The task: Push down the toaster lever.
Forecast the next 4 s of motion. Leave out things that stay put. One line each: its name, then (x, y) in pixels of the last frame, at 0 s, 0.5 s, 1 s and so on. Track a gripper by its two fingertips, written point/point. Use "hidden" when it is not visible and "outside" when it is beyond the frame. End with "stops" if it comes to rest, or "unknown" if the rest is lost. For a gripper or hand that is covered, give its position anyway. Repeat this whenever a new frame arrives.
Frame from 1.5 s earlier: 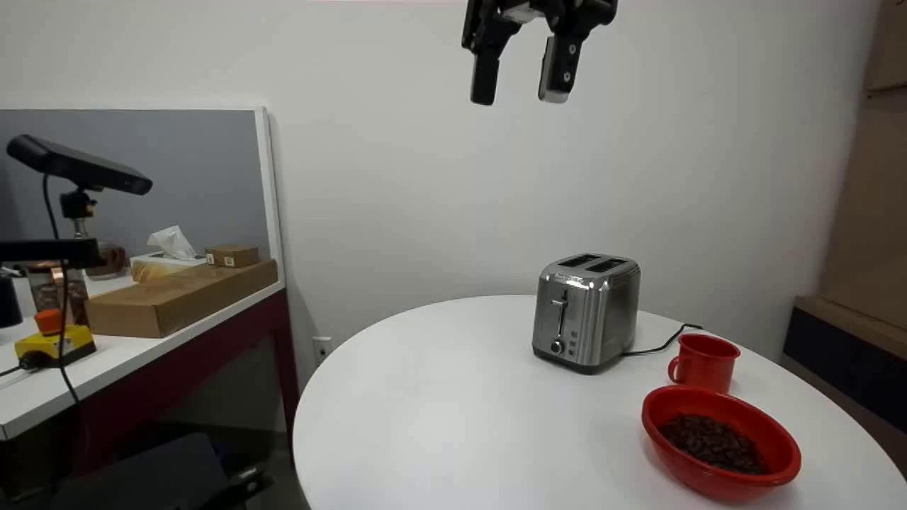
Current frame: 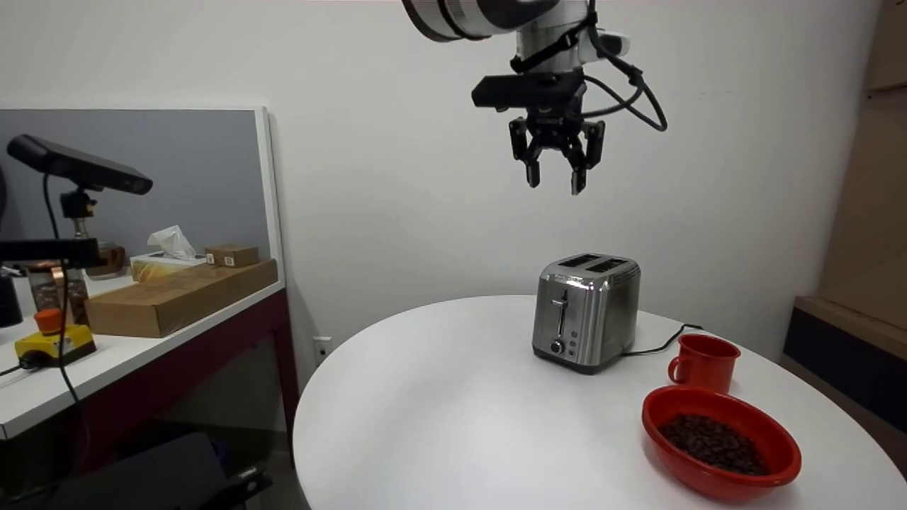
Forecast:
toaster lever: (558, 302) (558, 302) (558, 302) (558, 303) (558, 306) (558, 316) (556, 329) stops
gripper: (577, 193)/(537, 187) (588, 230)/(577, 228) (575, 264)/(574, 264) (572, 284)/(571, 284) (563, 300)/(563, 300) (561, 309)/(560, 309) (558, 331)/(558, 330) (561, 332)/(557, 330) (586, 312)/(558, 301)

